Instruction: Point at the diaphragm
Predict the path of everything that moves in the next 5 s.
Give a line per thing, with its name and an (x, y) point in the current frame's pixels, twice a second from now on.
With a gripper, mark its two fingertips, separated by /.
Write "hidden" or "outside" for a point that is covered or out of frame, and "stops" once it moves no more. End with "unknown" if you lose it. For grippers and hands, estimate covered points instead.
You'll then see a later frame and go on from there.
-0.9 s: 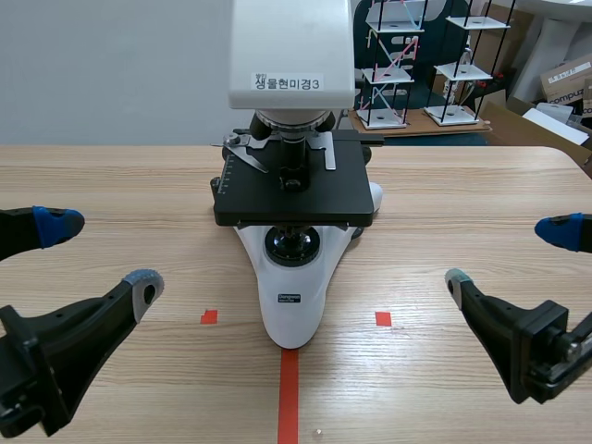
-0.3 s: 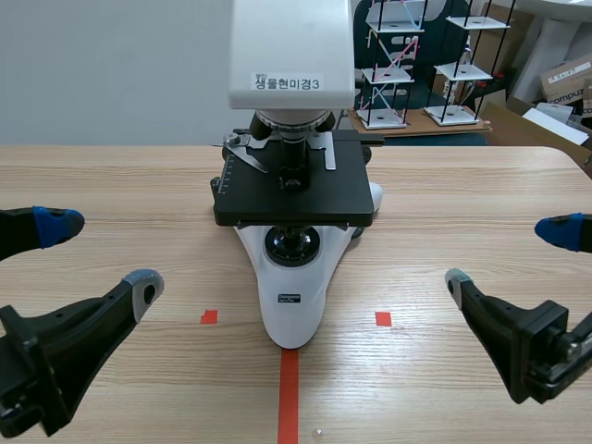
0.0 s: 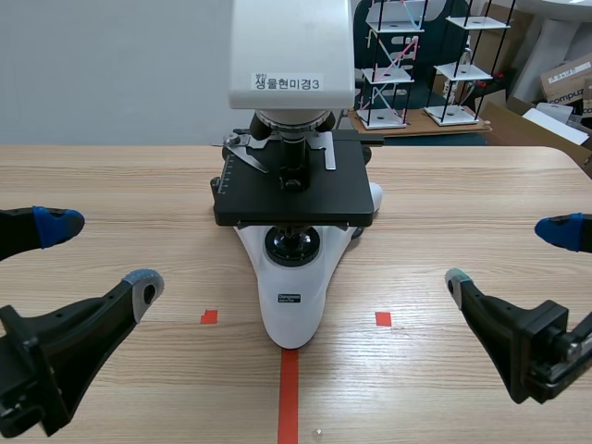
robot's left gripper: (81, 230)/(145, 275) (102, 280)/(102, 280) (47, 356)/(47, 356) (107, 396)/(107, 396) (163, 360)/(163, 360) (245, 348)/(245, 348) (240, 352)/(240, 352) (254, 332)/(254, 332) (244, 321)/(244, 321) stops

